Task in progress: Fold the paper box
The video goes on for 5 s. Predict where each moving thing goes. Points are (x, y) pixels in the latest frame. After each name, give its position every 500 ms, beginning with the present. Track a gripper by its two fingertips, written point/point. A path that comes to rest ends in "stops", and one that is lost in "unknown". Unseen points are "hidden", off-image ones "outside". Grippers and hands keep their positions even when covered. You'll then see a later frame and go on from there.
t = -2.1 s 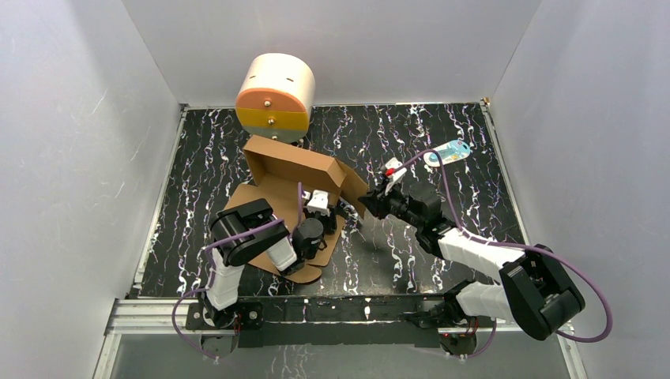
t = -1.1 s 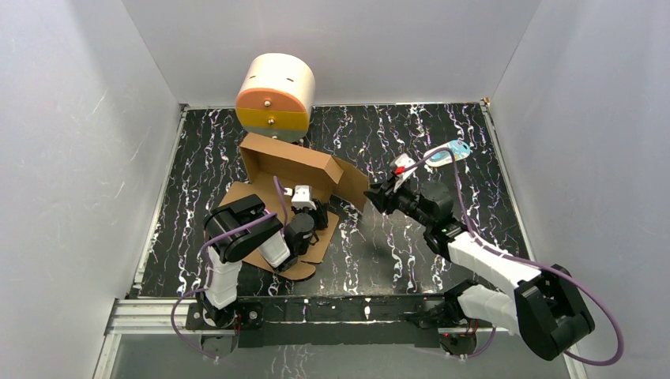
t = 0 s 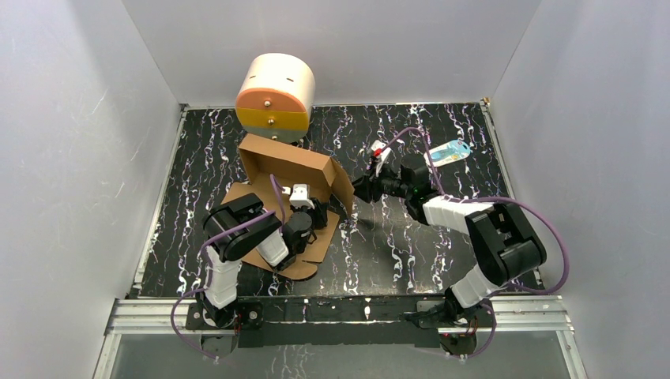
brown cardboard box: (287, 203) (284, 204) (284, 204) (284, 204) (285, 206) (293, 211) (307, 219) stops
robot's left gripper: (322, 203)/(326, 203) (324, 203)/(328, 204) (320, 204)/(326, 204) (300, 202)/(307, 201) (300, 207)/(306, 205) (311, 209)/(316, 208) (320, 212)/(325, 211) (323, 222)/(332, 223) (323, 193)/(335, 195) (278, 143)/(292, 141) (290, 142)/(304, 139)
robot's right gripper: (347, 190)/(352, 183) (336, 194)/(340, 187) (334, 194)/(339, 187) (334, 195)/(339, 187) (330, 193)/(339, 181) (330, 188)/(340, 176) (332, 185)/(339, 178) (331, 187)/(337, 179) (329, 186)/(334, 178) stops

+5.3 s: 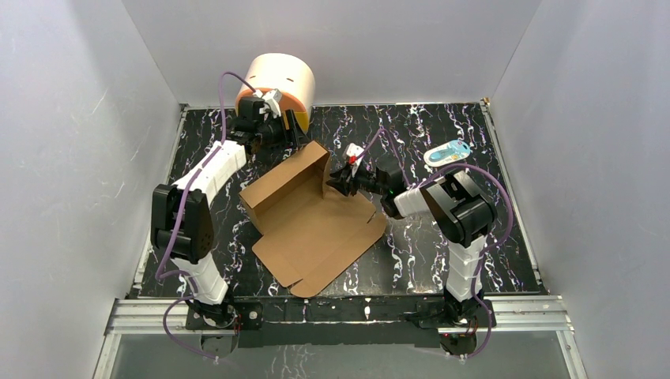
brown cardboard box: (311, 219) (312, 220) (313, 219) (313, 221) (311, 231) (314, 237) (321, 240) (323, 240) (323, 239) (324, 238) (325, 234)
robot's left gripper: (296, 144)/(309, 141) (302, 148)/(314, 145) (306, 149)/(317, 145) (311, 154)/(321, 150) (313, 171)/(324, 165) (315, 178)/(328, 173) (297, 153)/(314, 148) (304, 161)/(319, 156) (312, 169)/(324, 165) stops
robot's right gripper: (327, 182)/(331, 174) (326, 179)/(333, 167) (320, 172)/(325, 162) (323, 173)/(328, 163) (324, 185)/(331, 171) (327, 184)/(331, 177) (329, 183)/(333, 177) (328, 183)/(332, 178) (328, 182)/(332, 177) (331, 178)/(336, 175) (334, 175)/(339, 173)

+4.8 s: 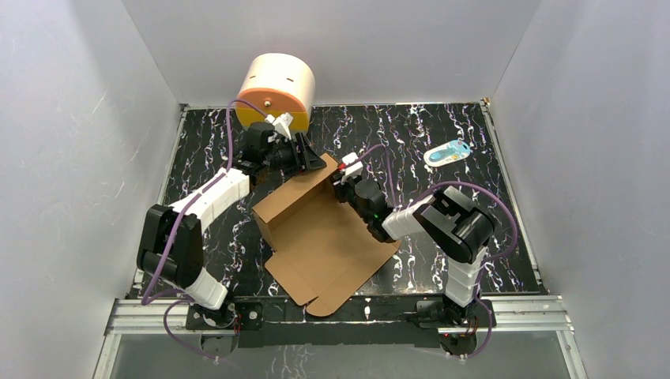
brown cardboard box: (325, 236) (326, 232) (329, 227) (333, 223) (334, 222) (335, 221) (336, 220) (335, 219) stops
robot's left gripper: (314, 167)/(323, 164) (314, 165)/(322, 162) (314, 164)/(321, 161) (314, 163)/(322, 160) (314, 165)/(322, 162) (314, 166)/(322, 163) (313, 166)/(322, 162) (300, 166)/(317, 162) (297, 169)/(320, 173) (303, 170)/(321, 180) (302, 170)/(305, 171)
robot's right gripper: (333, 177)/(338, 174) (333, 172)/(339, 170) (334, 169)/(341, 166) (335, 165)/(344, 163) (334, 164)/(345, 162) (333, 163)/(343, 159) (335, 160)/(345, 157) (336, 165)/(359, 156) (356, 182)/(383, 173) (380, 189)/(410, 184) (388, 188)/(418, 184)

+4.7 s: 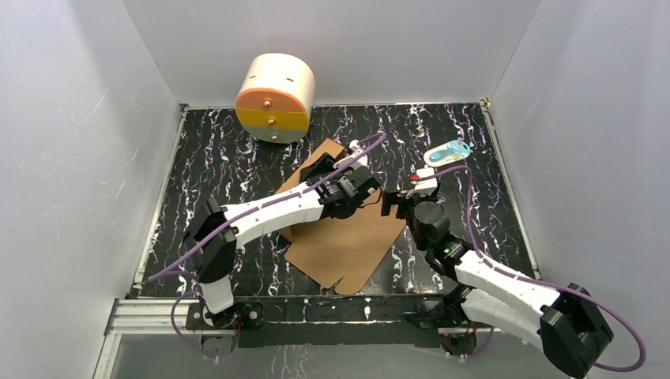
brown cardboard box: (334, 219) (334, 213) (319, 202) (309, 202) (301, 202) (301, 202) (302, 202) (310, 203) (324, 199) stops
robot's left gripper: (303, 170)/(314, 177) (294, 166)/(296, 167) (261, 186)/(263, 186) (266, 215)/(269, 214) (255, 195)/(267, 189) (259, 220)/(272, 212) (271, 228)/(283, 220) (274, 229)/(286, 220) (243, 195)/(266, 188) (236, 179)/(263, 180) (242, 165)/(268, 171)
robot's right gripper: (384, 190)/(415, 186) (385, 181)/(416, 175) (368, 163)/(399, 150) (347, 164)/(375, 147) (342, 173)/(367, 155) (304, 174)/(329, 152) (287, 168)/(309, 149) (306, 162)/(310, 157) (313, 165)/(313, 164) (318, 164)/(318, 160) (333, 165)/(341, 142)

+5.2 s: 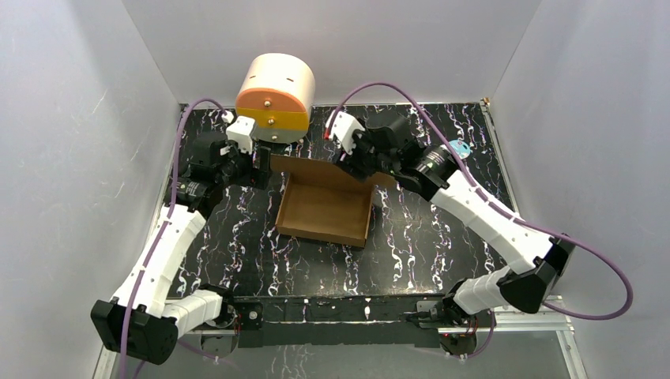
brown cardboard box: (326, 200) (326, 202) (325, 197) (319, 193) (318, 193) (318, 194) (318, 194) (318, 192) (319, 187) (320, 181) (322, 181)
robot's left gripper: (244, 162)/(270, 170) (259, 154)/(276, 166) (272, 158)/(273, 159) (267, 157)/(268, 157) (263, 160)/(266, 160) (258, 160)/(268, 161) (250, 160)/(267, 164) (253, 164)/(263, 168) (265, 167)/(267, 168) (270, 163)/(271, 163) (277, 157)/(279, 157)
robot's right gripper: (345, 165)/(358, 143) (378, 183)/(392, 166) (382, 173)/(384, 171) (373, 158)/(374, 158) (364, 156)/(373, 153) (373, 162)/(391, 146) (371, 164)/(380, 153) (370, 160)/(376, 153) (375, 156)/(375, 155) (370, 147)/(371, 147) (369, 144)/(370, 144)

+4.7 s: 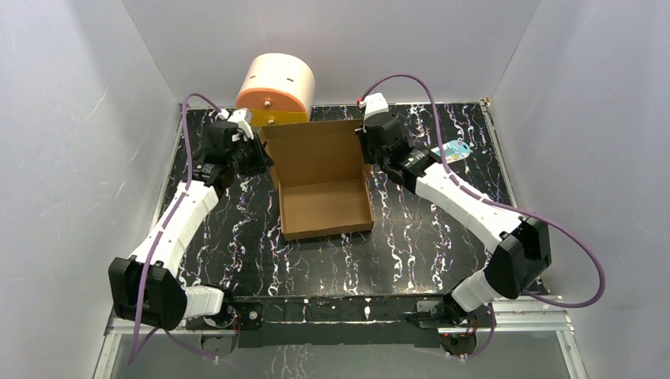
brown cardboard box: (320, 180) (324, 182) (327, 183) (330, 188) (330, 191) (330, 193) (330, 193) (330, 195) (329, 196) (329, 200) (329, 203)
robot's left gripper: (271, 161)/(273, 161) (281, 155)/(283, 154) (285, 158)/(288, 157) (287, 181)/(292, 179) (284, 201)/(291, 199) (256, 191)/(275, 187) (255, 141)/(278, 138) (271, 154)/(292, 153) (272, 193)/(290, 191) (275, 212)/(292, 208) (276, 218)/(292, 214)
robot's right gripper: (368, 145)/(369, 145) (370, 143)/(372, 143) (373, 147)/(374, 147) (374, 168)/(378, 168) (367, 189)/(382, 188) (370, 184)/(397, 176) (361, 151)/(391, 139) (360, 159)/(387, 147) (362, 190)/(386, 180) (364, 208)/(387, 200) (364, 212)/(386, 204)

